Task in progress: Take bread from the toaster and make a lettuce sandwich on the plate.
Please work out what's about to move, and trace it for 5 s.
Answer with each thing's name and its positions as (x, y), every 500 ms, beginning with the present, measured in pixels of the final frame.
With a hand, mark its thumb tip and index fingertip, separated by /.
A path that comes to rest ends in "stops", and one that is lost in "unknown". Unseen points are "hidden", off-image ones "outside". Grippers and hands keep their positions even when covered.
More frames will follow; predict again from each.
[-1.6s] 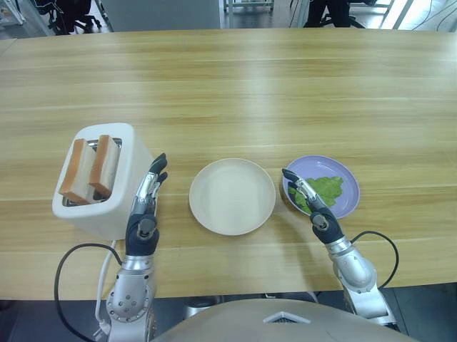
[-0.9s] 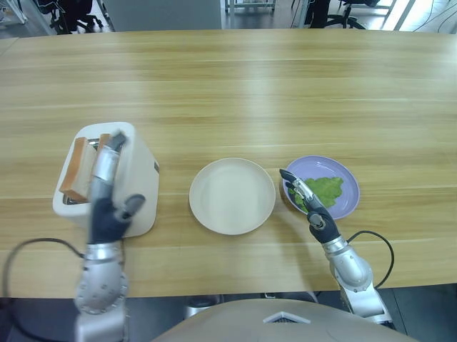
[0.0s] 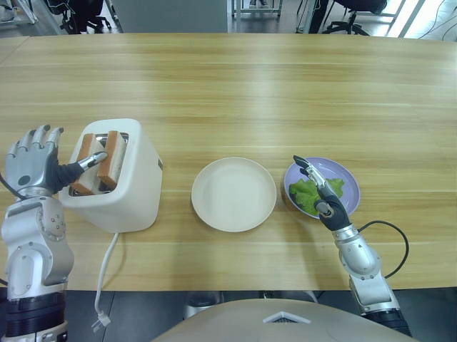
white bread slice: (91, 167) (96, 161) (110, 157) (158, 162) (206, 168) (245, 175) (246, 189) (246, 195) stops
white bread slice: (114, 162) (121, 159) (127, 157) (126, 156) (126, 154) (125, 153) (125, 153) (126, 153) (125, 153) (125, 152) (126, 146)
green lettuce leaf: (316, 193) (318, 194) (320, 194) (320, 191) (319, 188) (312, 185) (278, 181) (248, 187) (246, 191) (254, 189) (249, 195)
left robot hand: (106, 154)/(61, 130) (103, 150)/(76, 135) (110, 148)/(97, 140) (155, 152)/(144, 143) (200, 156)/(192, 147) (237, 163)/(229, 152) (242, 180)/(228, 159) (231, 165)/(203, 121) (185, 161)/(145, 117) (145, 163)/(106, 137) (133, 149)/(112, 137)
right robot hand: (318, 204)/(293, 156) (315, 204)/(293, 155) (314, 203)/(295, 156) (319, 197)/(306, 161) (323, 191)/(316, 167) (320, 186)/(318, 170) (287, 183)/(285, 166) (252, 191)/(250, 173) (251, 191)/(248, 175) (257, 189)/(254, 171) (245, 203)/(244, 166)

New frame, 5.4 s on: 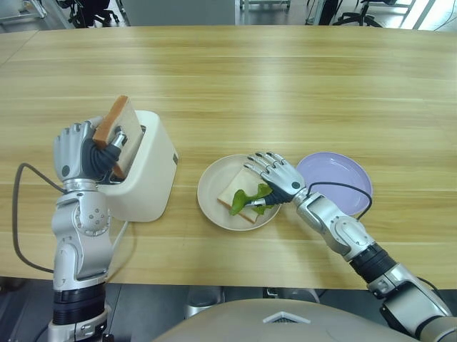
white bread slice: (246, 196) (246, 196) (246, 196) (248, 196) (248, 195) (245, 192) (240, 192) (244, 193) (248, 193) (250, 192) (249, 182)
white bread slice: (120, 137) (125, 124) (146, 119) (228, 147) (249, 169) (249, 177) (240, 175) (242, 180) (246, 180) (249, 179) (248, 171)
green lettuce leaf: (252, 199) (249, 194) (247, 189) (248, 189) (248, 188) (245, 186) (237, 185) (240, 188) (243, 187) (246, 186) (245, 177)
beige plate: (239, 192) (239, 192) (240, 192) (242, 192) (242, 191) (239, 189) (232, 191) (237, 192) (241, 191) (244, 190) (243, 181)
left robot hand: (120, 130)/(102, 119) (122, 119)/(102, 107) (140, 115)/(120, 102) (219, 140)/(208, 130) (241, 160)/(233, 153) (242, 172)/(233, 167) (236, 187)/(217, 180) (225, 167)/(192, 123) (204, 160)/(198, 143) (219, 230)/(222, 222) (230, 229)/(234, 221)
right robot hand: (245, 204)/(244, 165) (239, 191)/(239, 153) (242, 184)/(242, 144) (281, 202)/(279, 152) (273, 230)/(266, 178) (252, 244)/(244, 197) (244, 237)/(236, 195) (250, 235)/(242, 196) (270, 191)/(265, 180) (277, 241)/(272, 235) (258, 238)/(255, 231)

